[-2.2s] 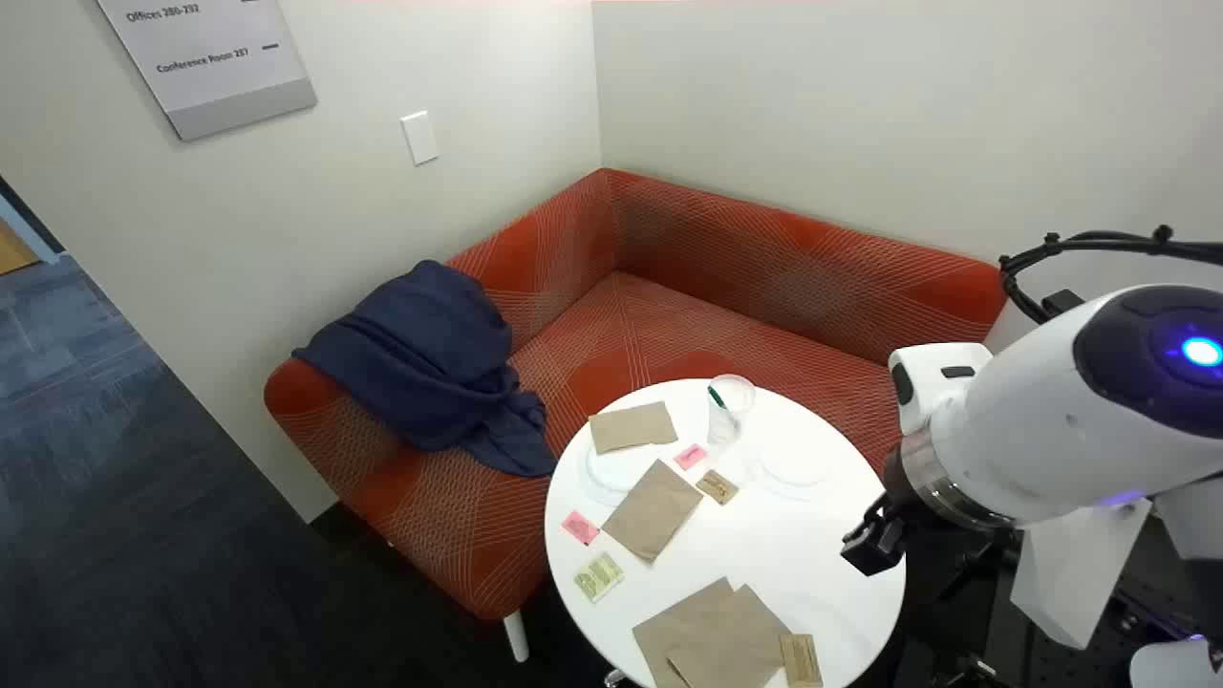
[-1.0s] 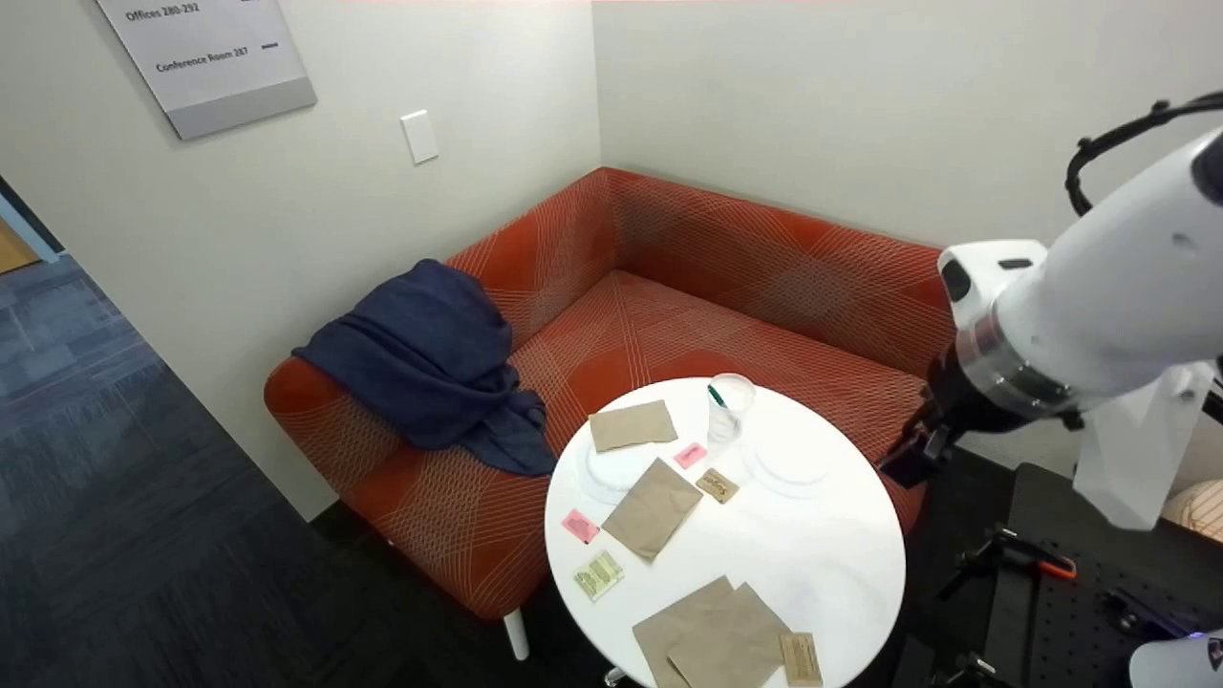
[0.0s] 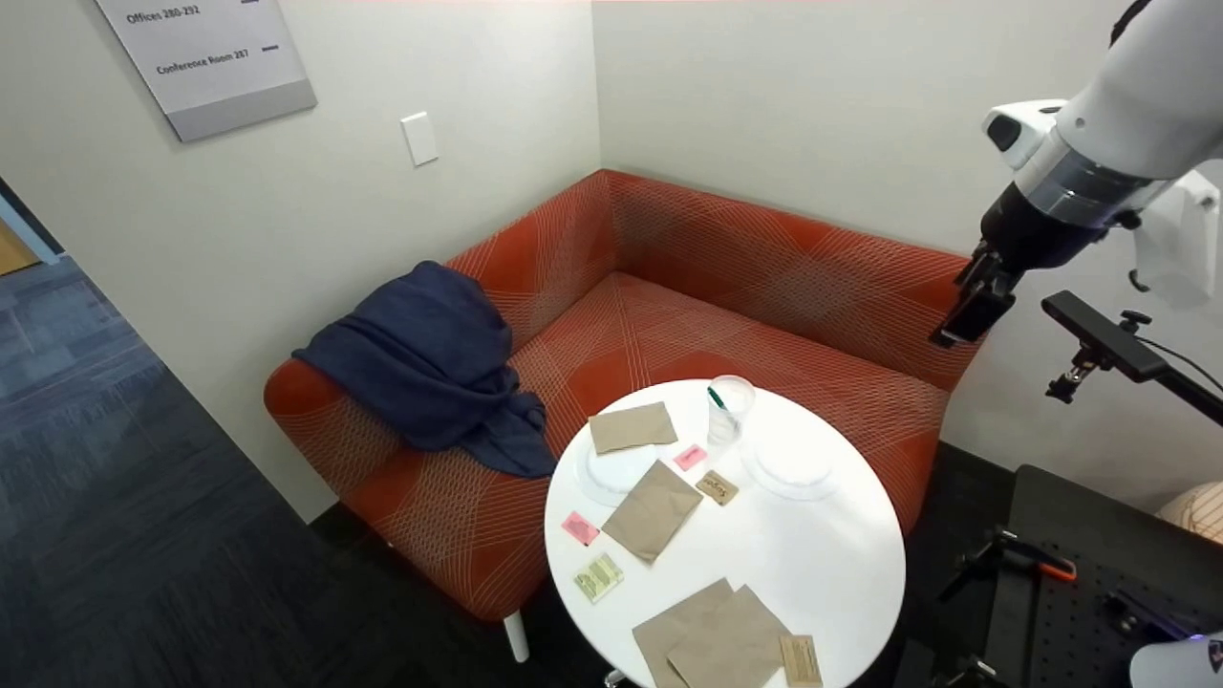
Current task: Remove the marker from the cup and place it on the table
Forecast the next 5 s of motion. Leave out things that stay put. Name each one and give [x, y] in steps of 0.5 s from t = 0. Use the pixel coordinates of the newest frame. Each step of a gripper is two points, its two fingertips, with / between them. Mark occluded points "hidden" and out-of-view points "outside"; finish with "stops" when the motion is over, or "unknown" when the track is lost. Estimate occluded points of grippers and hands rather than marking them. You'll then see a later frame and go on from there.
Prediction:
gripper: [957, 284]/[936, 338] [910, 283]/[887, 331] [868, 300]/[849, 344] [860, 304]/[845, 345] [859, 304]/[844, 345] [843, 310]/[830, 352] [830, 325]/[825, 366] [814, 328]/[808, 367] [798, 331]/[791, 368] [767, 341]/[761, 378] [757, 363]/[754, 383]

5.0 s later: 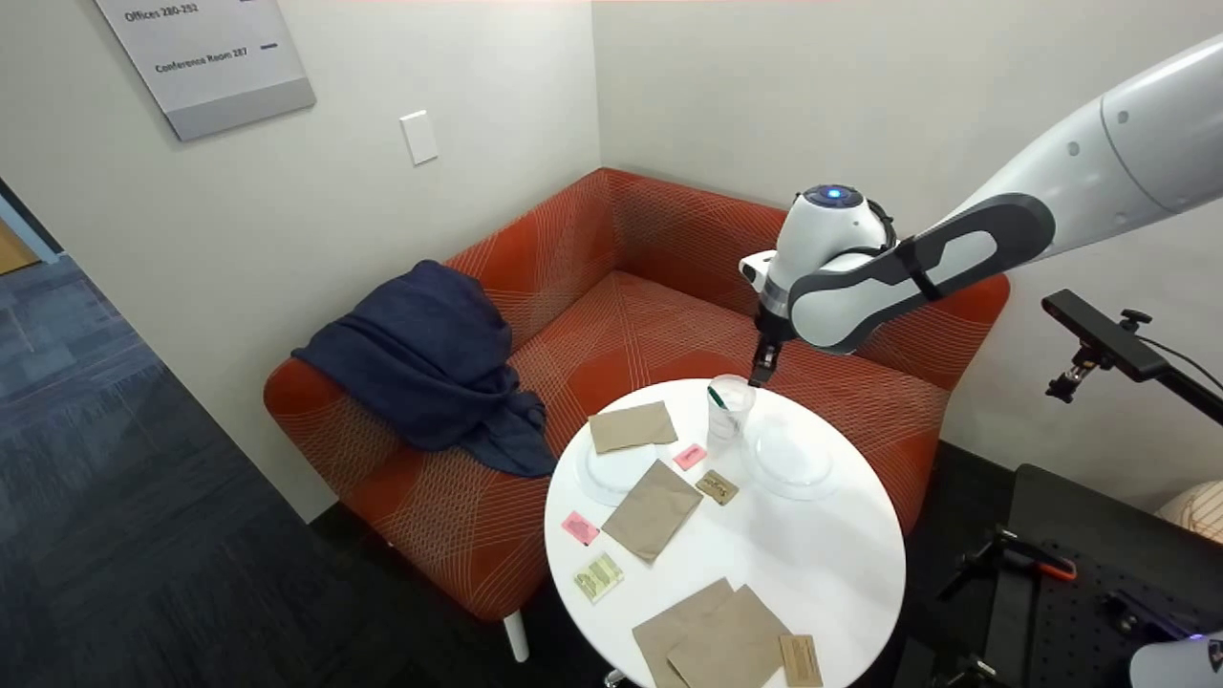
gripper: [757, 363]/[754, 383] [758, 369]/[755, 390] [763, 375]/[761, 391] [768, 377]/[765, 393] [769, 376]/[767, 391] [762, 378]/[760, 394] [757, 375]/[755, 390] [744, 381]/[742, 396] [728, 384]/[726, 398] [717, 393]/[715, 407] [712, 396]/[711, 403]

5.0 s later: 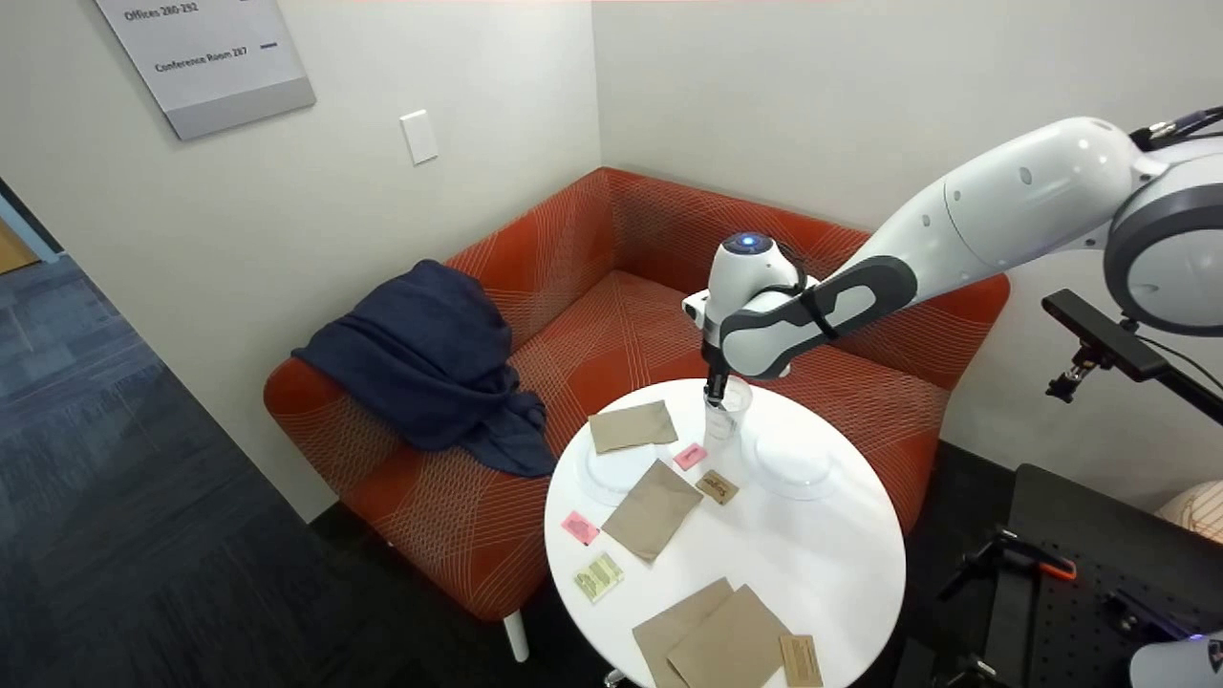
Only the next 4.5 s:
marker with green cap: [724, 409] [738, 391] [752, 373] [768, 369] [797, 418] [823, 466] [815, 493] [803, 508] [787, 524] [787, 526]
gripper: [712, 396]/[711, 403] [721, 375]/[720, 381] [740, 347]/[739, 354] [758, 344]/[758, 352] [786, 398]/[787, 408] [809, 452]/[811, 462] [798, 479]/[800, 488] [789, 495]/[790, 504] [784, 484]/[789, 514] [774, 433]/[778, 482]

